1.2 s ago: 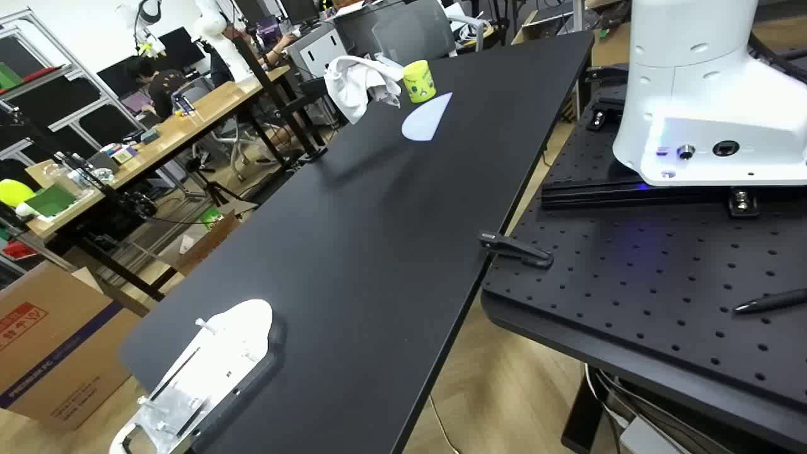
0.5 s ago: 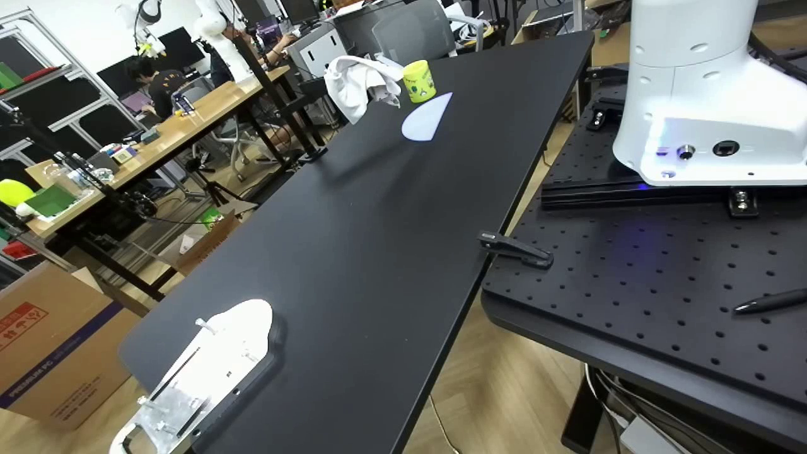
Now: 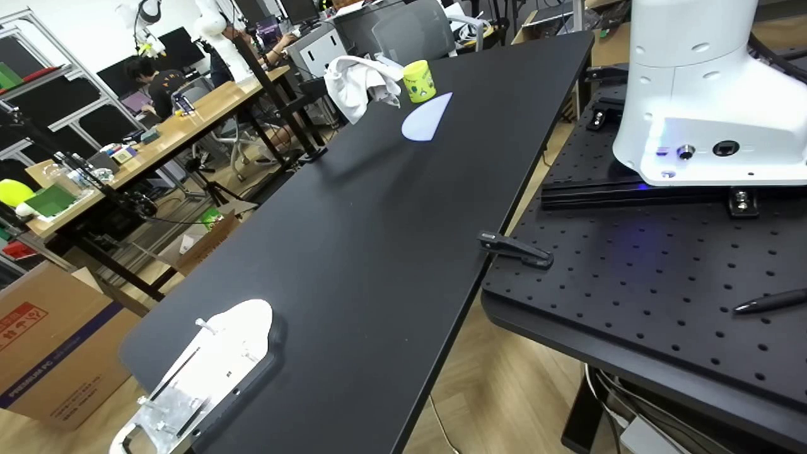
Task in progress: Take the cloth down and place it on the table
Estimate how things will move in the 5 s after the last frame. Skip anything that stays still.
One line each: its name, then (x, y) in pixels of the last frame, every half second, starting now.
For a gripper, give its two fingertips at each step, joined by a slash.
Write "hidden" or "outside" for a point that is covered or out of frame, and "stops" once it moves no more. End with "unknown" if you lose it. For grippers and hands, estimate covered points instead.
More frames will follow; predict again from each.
white cloth: (361, 83) (361, 83) (361, 83) (361, 83) (361, 83) (361, 83) (361, 80) (385, 58) (416, 42) (428, 45) (435, 54)
black robot gripper: outside outside (377, 49)/(393, 30) (366, 61)/(377, 48) (358, 68)/(365, 61) (357, 64)/(362, 60) (357, 57)/(362, 53) (375, 29)/(380, 26) (405, 9)/(410, 7) (419, 14)/(424, 11) (426, 25)/(431, 23)

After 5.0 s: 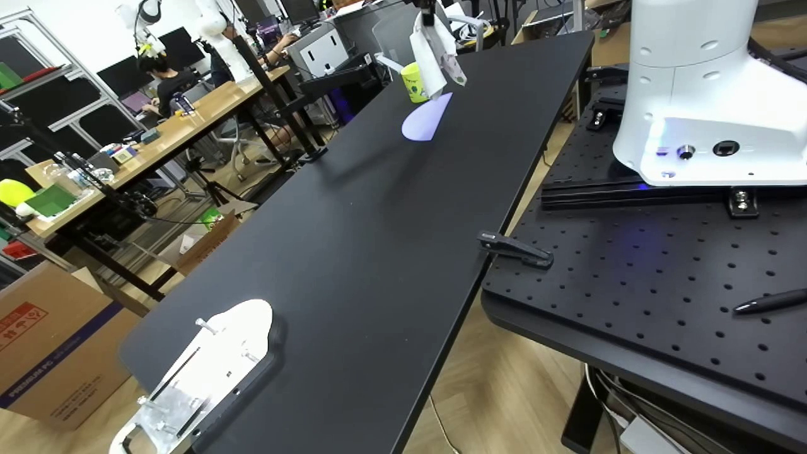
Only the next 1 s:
white cloth: (435, 54) (438, 116) (439, 121)

